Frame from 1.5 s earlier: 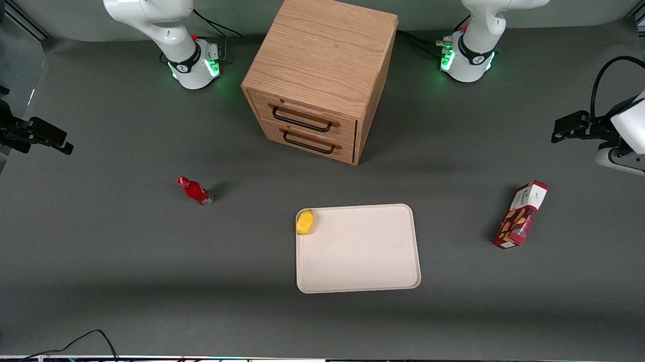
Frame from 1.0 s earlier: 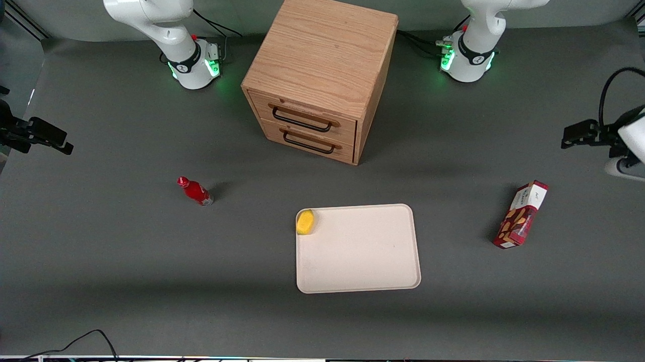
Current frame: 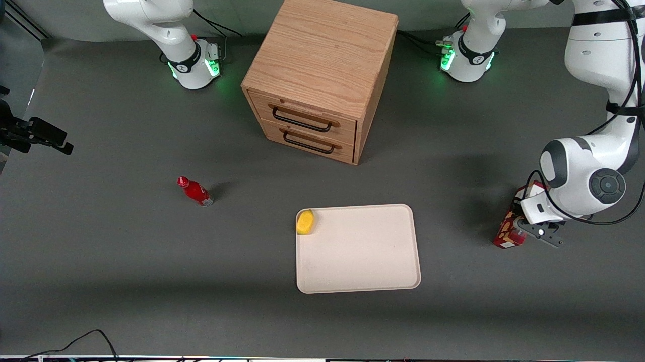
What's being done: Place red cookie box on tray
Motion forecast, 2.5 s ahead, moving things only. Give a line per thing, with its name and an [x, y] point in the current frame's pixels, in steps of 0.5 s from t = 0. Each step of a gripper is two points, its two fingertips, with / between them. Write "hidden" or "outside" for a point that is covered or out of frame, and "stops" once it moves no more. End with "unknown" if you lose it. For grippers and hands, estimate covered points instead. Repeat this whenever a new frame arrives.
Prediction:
red cookie box: [520, 214] [532, 201] [497, 207] [414, 233] [412, 236] [411, 239]
right gripper: [515, 215]/[531, 222] [531, 209]/[547, 215] [497, 217]/[512, 220] [416, 238]/[429, 237] [480, 217]/[497, 218] [544, 195]/[565, 200]

